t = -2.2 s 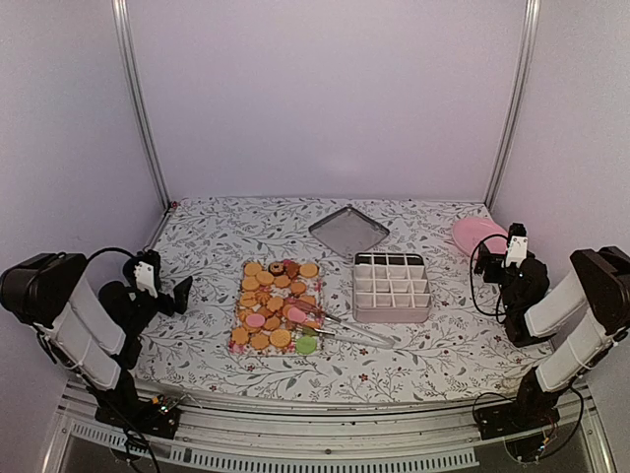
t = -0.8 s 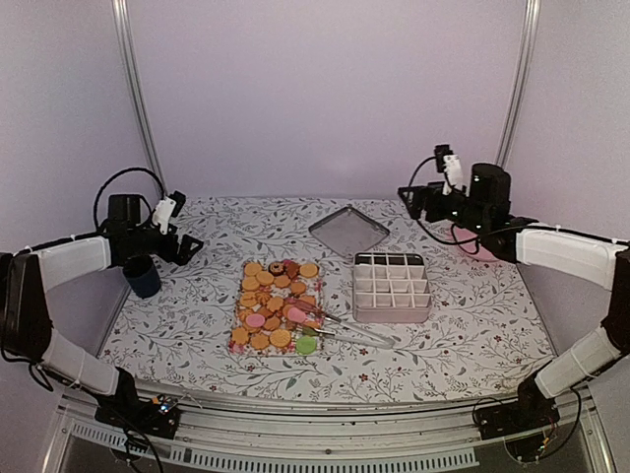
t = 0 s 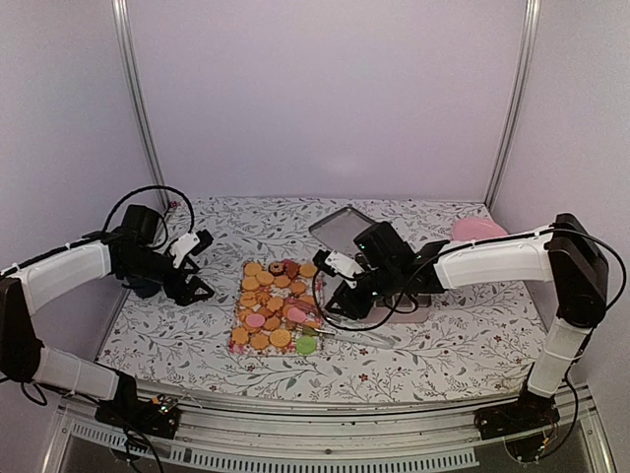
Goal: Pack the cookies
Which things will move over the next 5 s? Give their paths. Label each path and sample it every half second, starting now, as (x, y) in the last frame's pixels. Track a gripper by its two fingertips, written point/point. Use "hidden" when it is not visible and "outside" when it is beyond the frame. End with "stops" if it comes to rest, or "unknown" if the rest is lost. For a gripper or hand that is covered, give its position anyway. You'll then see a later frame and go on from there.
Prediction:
metal tongs with white handle: (340, 326) (340, 326) (331, 315) (319, 299) (307, 290) (297, 293) (296, 291) (295, 256) (289, 222) (284, 219) (281, 217)
robot's left gripper: (199, 272)/(213, 294) (206, 276)/(218, 299) (212, 281)/(222, 306) (240, 271)/(242, 294) (255, 281)/(251, 301) (252, 294)/(251, 295) (253, 296)/(253, 296) (255, 257)/(255, 257) (250, 236)/(250, 236) (244, 234)/(244, 234) (240, 232)/(240, 232)
robot's right gripper: (328, 308)/(337, 295) (332, 319)/(337, 311) (338, 320)/(338, 319) (334, 307)/(335, 307) (301, 271)/(301, 270) (290, 283)/(290, 282) (283, 291)/(296, 266) (353, 191)/(381, 182) (337, 220)/(351, 221) (289, 211)/(298, 213) (289, 212)/(297, 215)

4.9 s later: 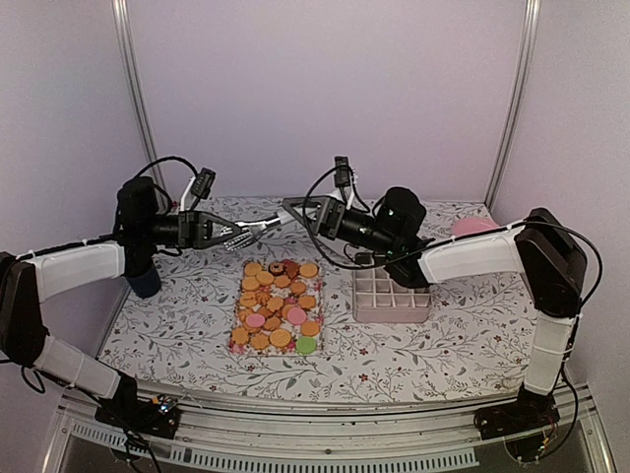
metal tongs with white handle: (281, 218) (282, 217) (282, 216) (280, 215) (278, 215) (277, 216) (278, 217) (279, 221) (304, 229) (290, 257) (285, 261)
robot's left gripper: (241, 230)/(241, 230) (238, 228)/(238, 228) (238, 226)/(238, 226) (235, 226)/(235, 226) (233, 226)/(233, 226) (233, 227)/(233, 227) (232, 228)/(232, 228) (230, 228)/(227, 229) (207, 237)/(213, 241) (199, 260)/(206, 266) (198, 260)/(205, 266)
robot's right gripper: (283, 206)/(291, 209) (307, 216)/(315, 224) (287, 208)/(291, 215) (280, 206)/(279, 212) (304, 213)/(305, 222) (299, 196)/(298, 201) (291, 209)/(291, 211) (292, 209)/(294, 209) (308, 220)/(316, 216) (287, 250)/(298, 241) (280, 258)/(292, 248)

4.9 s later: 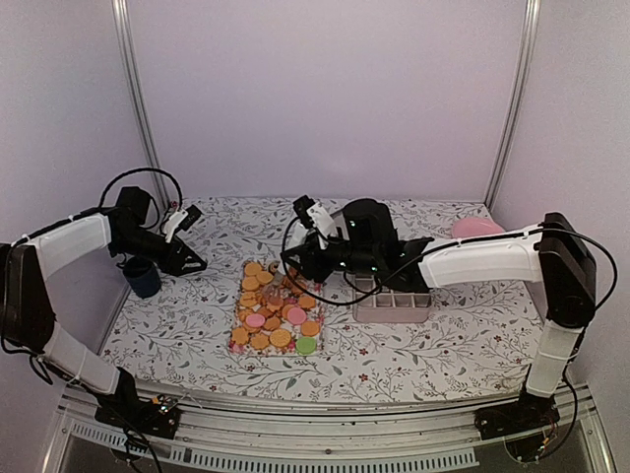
metal tongs with white handle: (286, 261) (286, 265) (288, 270) (308, 233) (367, 205) (373, 221) (370, 226) (368, 228) (368, 225) (376, 218) (382, 213)
round orange cookie: (275, 304) (275, 303) (276, 303) (296, 264) (353, 236) (364, 251) (366, 256) stops
robot's left gripper: (198, 260)/(205, 266) (196, 259)/(203, 266) (192, 257)/(199, 264) (185, 257)/(193, 263) stops
robot's right gripper: (281, 257)/(293, 246) (272, 270)/(283, 259) (277, 269)/(286, 261) (293, 232)/(303, 224) (367, 207)/(377, 201) (366, 217)/(376, 211) (363, 220)/(374, 213) (361, 219)/(373, 211) (362, 217)/(373, 211) (369, 208)/(382, 203) (376, 204)/(387, 200)

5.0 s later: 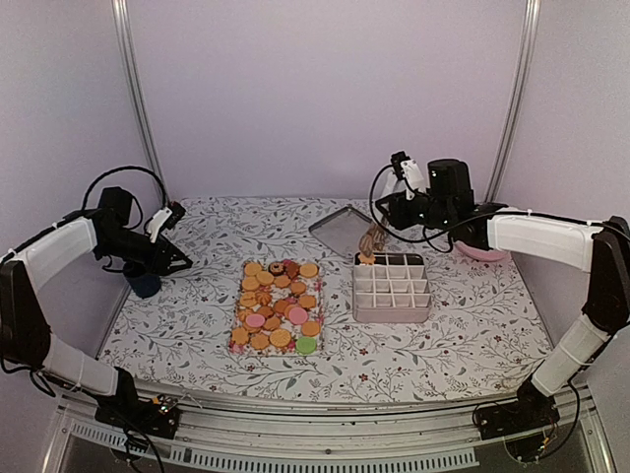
metal tongs with white handle: (383, 213) (380, 222) (379, 221) (348, 224) (284, 258) (276, 275) (273, 282) (273, 285) (309, 237) (390, 217) (387, 223)
round orange cookie: (272, 323) (272, 323) (272, 323) (272, 323) (272, 323) (272, 323) (272, 323) (273, 321) (299, 277) (381, 251) (380, 258)
robot's right gripper: (377, 204)/(388, 200) (377, 211)/(387, 208) (376, 212)/(383, 210) (343, 212)/(353, 207) (278, 250)/(288, 242) (269, 265)/(280, 256) (264, 278)/(275, 268) (266, 274)/(275, 267) (304, 222)/(313, 216) (387, 204)/(397, 200) (384, 212)/(394, 208)

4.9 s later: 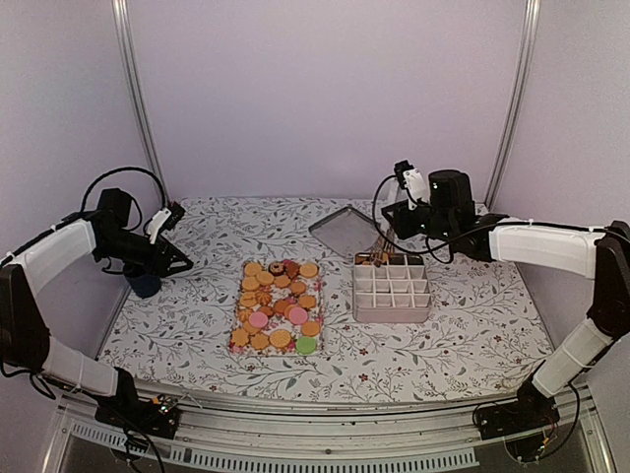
metal tongs with white handle: (387, 223) (385, 223) (384, 222) (389, 217) (396, 211) (393, 217) (394, 219) (392, 218) (387, 220) stops
robot's right gripper: (384, 210)/(394, 207) (383, 210)/(392, 206) (379, 209)/(393, 204) (380, 208)/(394, 203) (392, 198)/(404, 195) (389, 204)/(399, 202) (393, 206)/(399, 204) (390, 205)/(395, 203) (385, 208)/(391, 206) (377, 196)/(383, 194) (378, 212)/(384, 209)

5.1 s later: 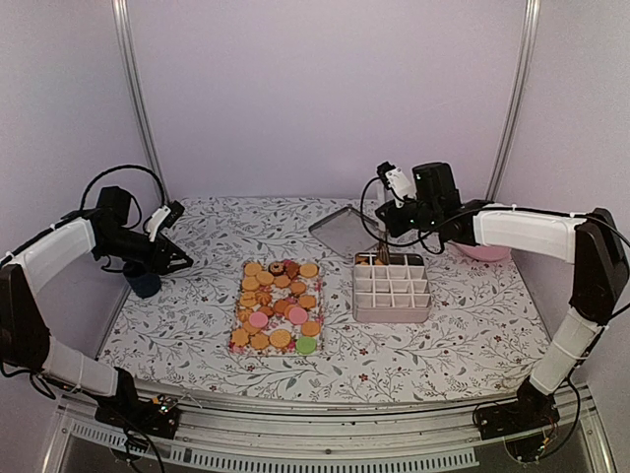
metal tongs with white handle: (382, 223) (344, 239) (307, 256) (273, 272) (256, 283) (255, 281) (263, 269) (291, 241) (356, 209) (399, 218) (399, 223)
round pink cookie: (258, 319) (258, 319) (258, 319) (258, 319) (257, 319) (258, 317) (264, 306) (287, 277) (348, 241) (393, 250) (395, 255)
robot's right gripper: (378, 212)/(384, 209) (351, 194)/(360, 189) (283, 248)/(295, 239) (262, 257)/(275, 247) (245, 263)/(258, 253) (245, 248)/(253, 242) (251, 241)/(259, 235) (265, 215)/(274, 209) (374, 168)/(384, 164) (394, 184)/(403, 180) (393, 190)/(403, 186)

